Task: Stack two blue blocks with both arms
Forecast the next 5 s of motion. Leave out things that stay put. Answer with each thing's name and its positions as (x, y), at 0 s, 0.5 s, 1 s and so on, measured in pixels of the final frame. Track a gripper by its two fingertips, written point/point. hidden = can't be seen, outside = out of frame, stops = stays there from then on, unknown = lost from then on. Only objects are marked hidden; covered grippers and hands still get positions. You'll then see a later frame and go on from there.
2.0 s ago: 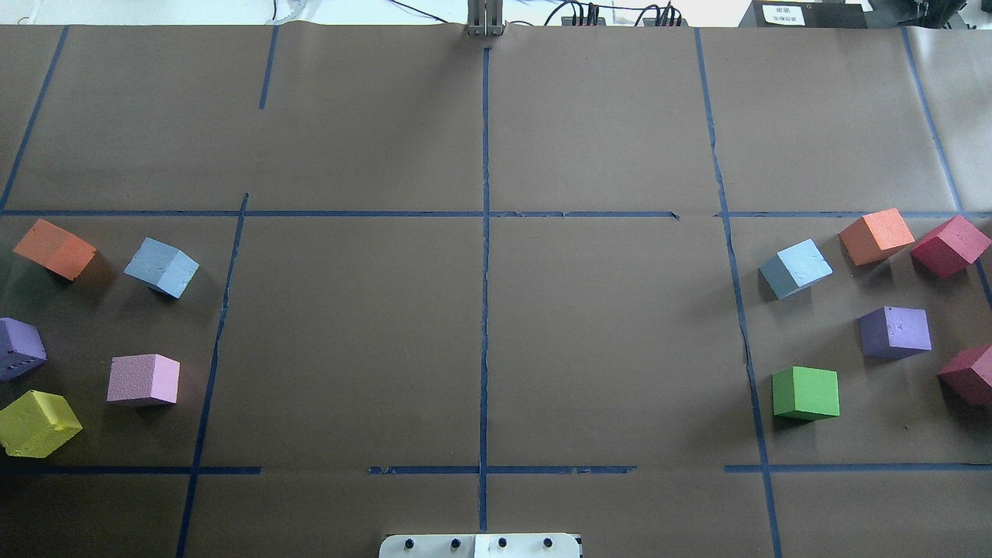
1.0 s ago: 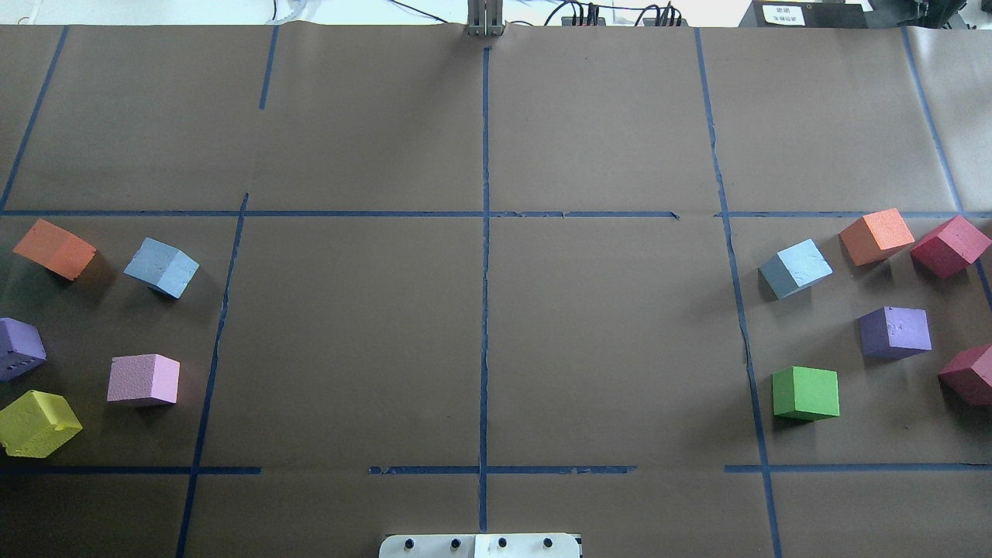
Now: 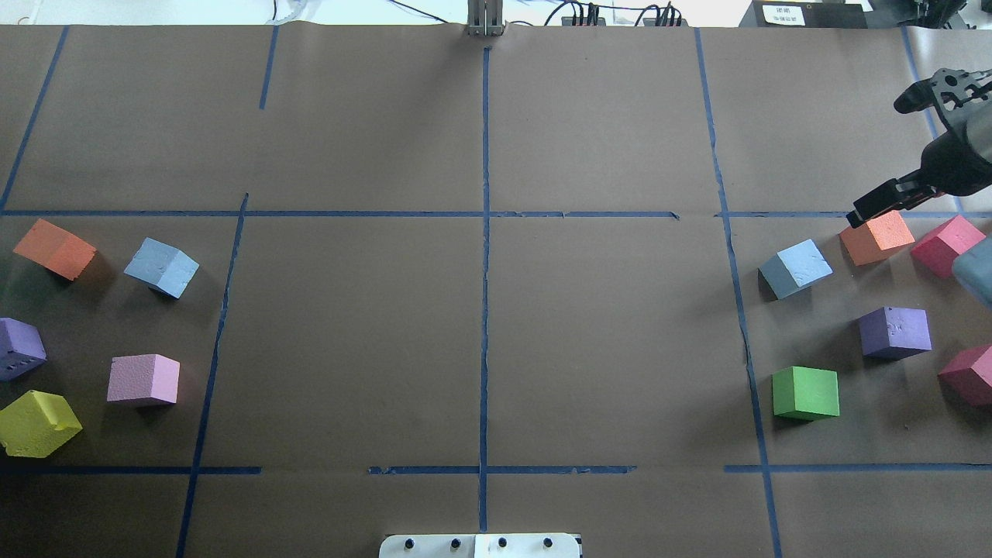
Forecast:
light blue block: (795, 268) (795, 268) (795, 268) (789, 268) (688, 249) (533, 252) (488, 275) (478, 284) stops
robot's right gripper: (855, 223)/(904, 206) (789, 248)/(836, 232) (775, 265)/(822, 248) (770, 274)/(805, 261) (672, 243)/(706, 237) (519, 244)/(556, 248) (466, 266)/(503, 273) (460, 277)/(496, 283) (463, 279)/(499, 283) (460, 274)/(507, 280) (521, 229)/(583, 238)

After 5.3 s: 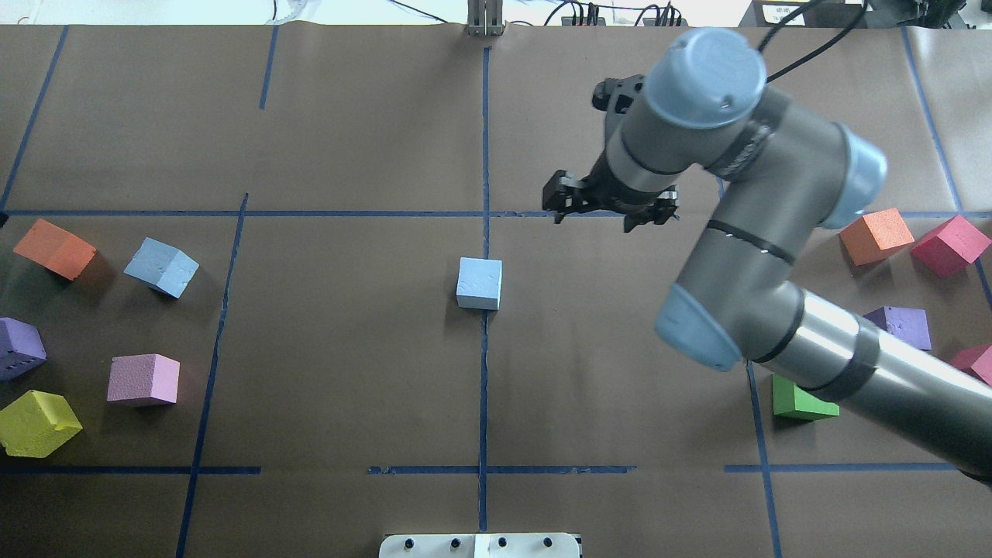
light blue block: (161, 268) (161, 268) (161, 268) (165, 267) (172, 266) (304, 233) (393, 239) (427, 250) (453, 261) (477, 271) (478, 273)
robot's left gripper: (4, 212)/(49, 233) (112, 243)/(155, 267) (129, 256)/(171, 281) (140, 260)/(181, 284) (180, 252)/(206, 263) (285, 232)/(316, 237) (390, 240)/(423, 243) (445, 257)/(477, 260) (461, 261)/(494, 263) (461, 269)/(494, 271) (463, 272)/(496, 274)
robot's right gripper: (605, 211)/(669, 217) (647, 213)/(710, 216) (645, 223)/(707, 225) (644, 227)/(706, 229) (651, 221)/(714, 223) (729, 204)/(792, 202) (826, 194)/(887, 187) (842, 196)/(903, 188) stops

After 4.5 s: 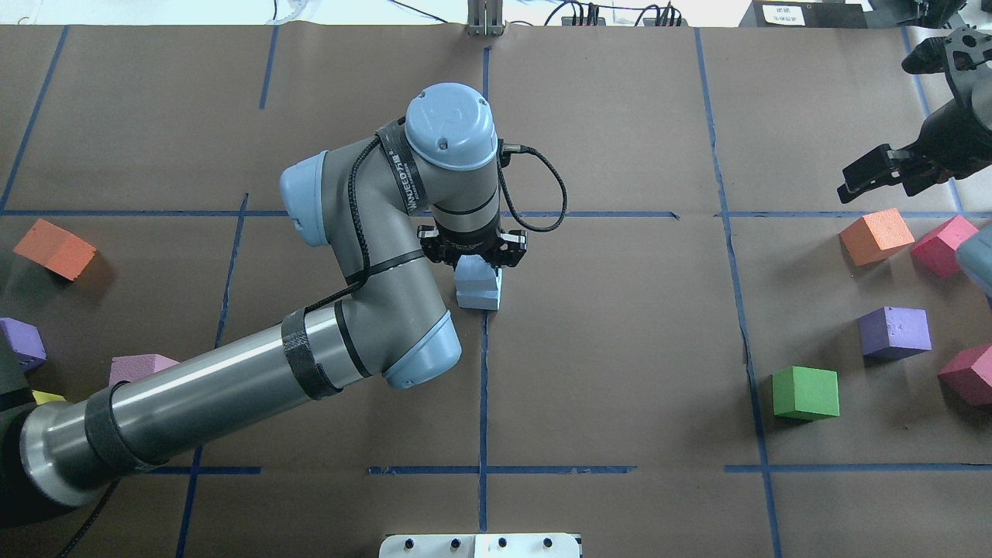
robot's left gripper: (461, 269)/(494, 271) (463, 272)/(496, 274) (466, 276)/(498, 279) (464, 279)/(499, 282) (451, 265)/(511, 271) (380, 238)/(450, 242) (214, 175)/(286, 181) outside/(50, 168) outside outside outside
robot's right gripper: (842, 197)/(904, 190) (842, 197)/(903, 190) (841, 197)/(903, 190) (841, 197)/(903, 191) (842, 198)/(903, 192) (843, 197)/(904, 190) (916, 158)/(979, 150) outside outside outside outside

